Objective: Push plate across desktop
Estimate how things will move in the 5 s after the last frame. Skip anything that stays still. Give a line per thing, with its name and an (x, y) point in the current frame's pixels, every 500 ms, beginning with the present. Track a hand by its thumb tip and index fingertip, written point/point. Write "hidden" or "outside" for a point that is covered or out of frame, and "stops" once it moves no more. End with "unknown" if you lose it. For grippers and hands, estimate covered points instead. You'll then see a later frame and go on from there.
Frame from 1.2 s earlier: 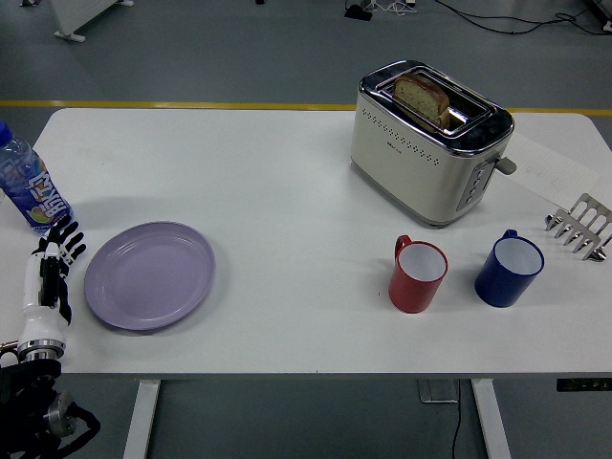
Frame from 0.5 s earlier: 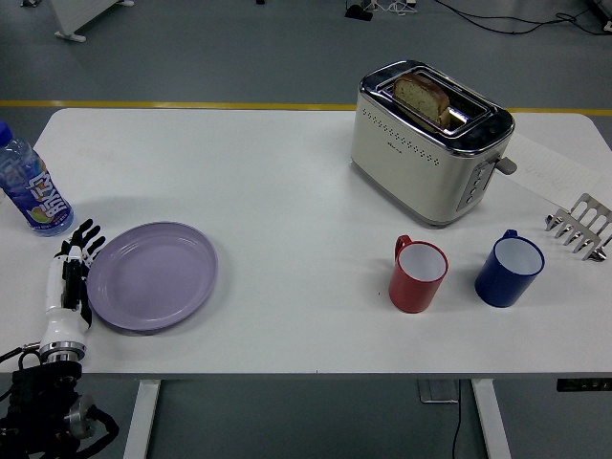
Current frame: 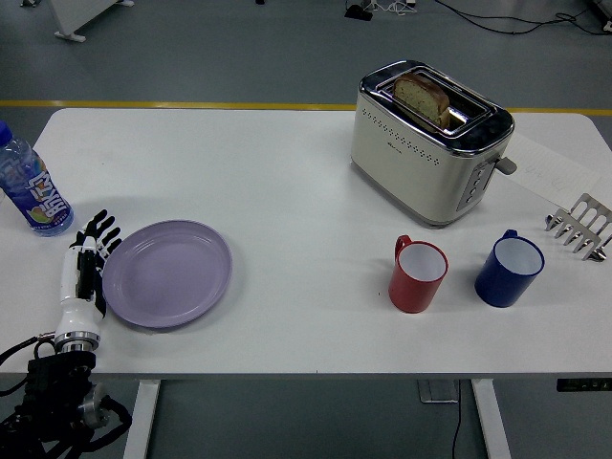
purple plate: (167, 273) (184, 273) (198, 273) (218, 276) (244, 282) (265, 288) (281, 294) (286, 296) stops
black and white robot hand: (92, 223)/(105, 210) (111, 219)/(124, 208) (125, 218)/(141, 208) (149, 217)/(165, 207) (181, 219)/(198, 210) (205, 219)/(223, 210) (224, 221)/(243, 212) (231, 221)/(250, 214) (233, 222)/(252, 214) (200, 215)/(219, 206) (122, 197)/(141, 186)

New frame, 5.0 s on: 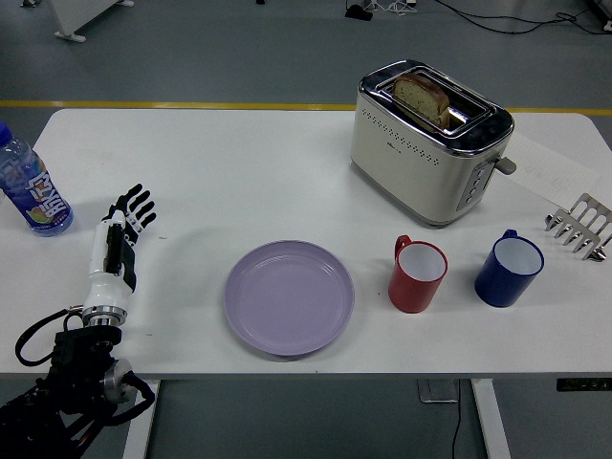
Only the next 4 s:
black and white robot hand: (122, 197)/(141, 186) (14, 206)/(36, 191) outside outside outside (0, 220)/(10, 211) stops

